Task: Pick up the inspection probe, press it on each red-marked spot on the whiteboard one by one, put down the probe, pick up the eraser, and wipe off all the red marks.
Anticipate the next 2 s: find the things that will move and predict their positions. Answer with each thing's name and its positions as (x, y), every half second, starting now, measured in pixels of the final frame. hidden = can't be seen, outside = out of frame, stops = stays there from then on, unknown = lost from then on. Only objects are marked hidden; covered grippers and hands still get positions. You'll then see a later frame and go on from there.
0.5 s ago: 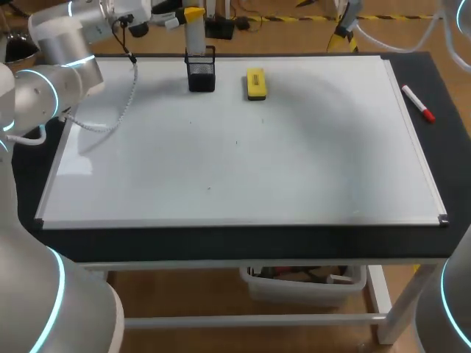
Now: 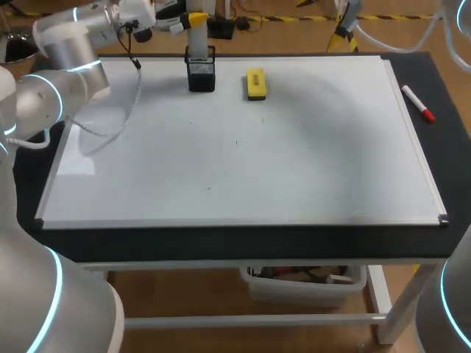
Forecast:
gray cylindrical inspection probe: (197, 27) (199, 35) (201, 42) (202, 47) (202, 49)
robot's left gripper: (201, 6) (203, 15) (205, 24) (206, 31) (205, 33)

